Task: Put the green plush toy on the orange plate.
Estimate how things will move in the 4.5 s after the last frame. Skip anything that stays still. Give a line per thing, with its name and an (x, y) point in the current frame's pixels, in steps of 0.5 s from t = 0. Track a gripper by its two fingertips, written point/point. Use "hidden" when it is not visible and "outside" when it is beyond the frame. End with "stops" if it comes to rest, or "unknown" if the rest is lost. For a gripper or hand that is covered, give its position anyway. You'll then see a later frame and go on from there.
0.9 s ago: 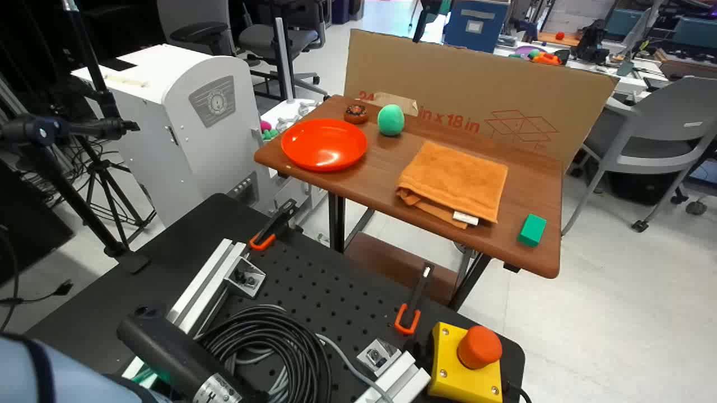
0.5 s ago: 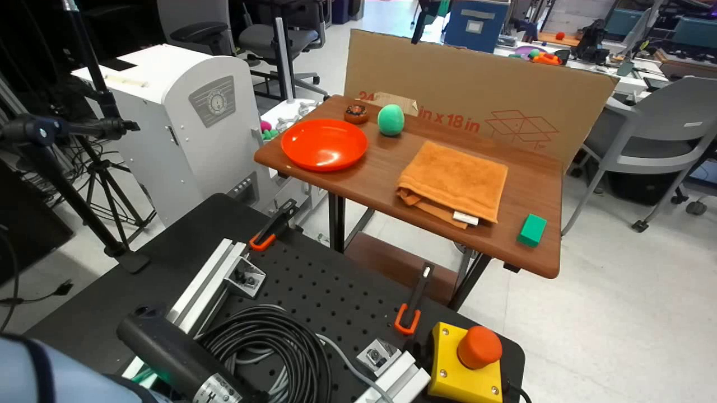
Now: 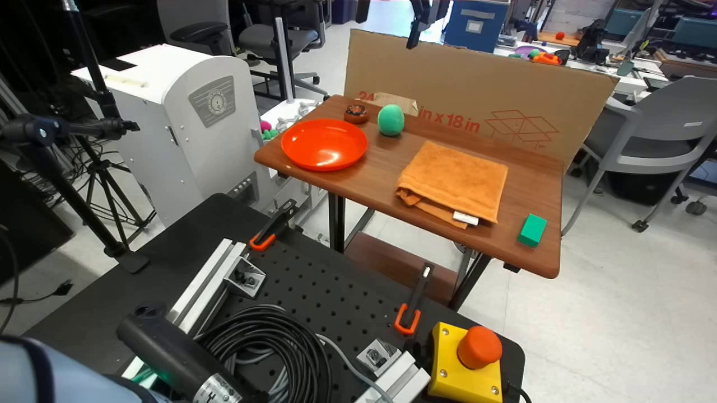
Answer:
green plush toy: (391, 120) (391, 120) (391, 120) (390, 120) (381, 117) (363, 107) (340, 120) (337, 123) stops
gripper: (409, 47)/(363, 25) (426, 85)/(387, 72) (405, 109)/(371, 100) (404, 115)/(372, 107) (392, 118)/(378, 115) (369, 107)/(364, 106) (346, 120)/(340, 119) (349, 127)/(329, 124) (367, 105)/(333, 97) unknown

